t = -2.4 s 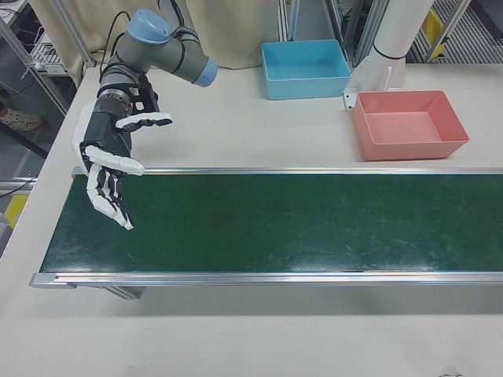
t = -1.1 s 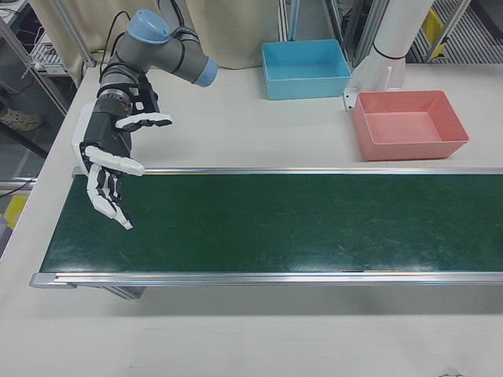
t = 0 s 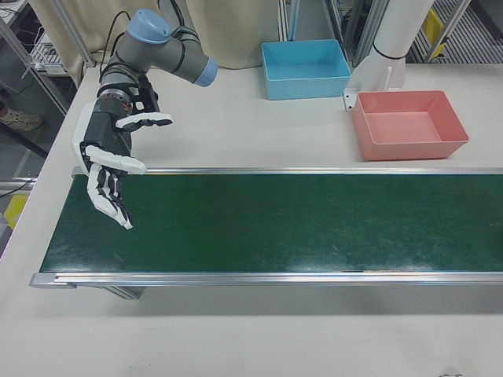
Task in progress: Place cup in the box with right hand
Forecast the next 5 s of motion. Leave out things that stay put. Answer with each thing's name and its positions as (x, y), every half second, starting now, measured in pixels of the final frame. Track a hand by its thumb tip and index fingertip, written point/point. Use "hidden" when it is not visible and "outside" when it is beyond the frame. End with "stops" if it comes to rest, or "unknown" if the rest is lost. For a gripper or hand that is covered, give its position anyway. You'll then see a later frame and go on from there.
robot hand: (172, 121)/(145, 170) (172, 121)/(145, 170) (172, 121)/(145, 170) (172, 121)/(145, 171) (172, 122)/(146, 171) (172, 122)/(146, 171) (173, 119)/(145, 168) (174, 121)/(148, 167) (175, 123)/(151, 167) (181, 123)/(161, 165) (200, 117)/(186, 160)

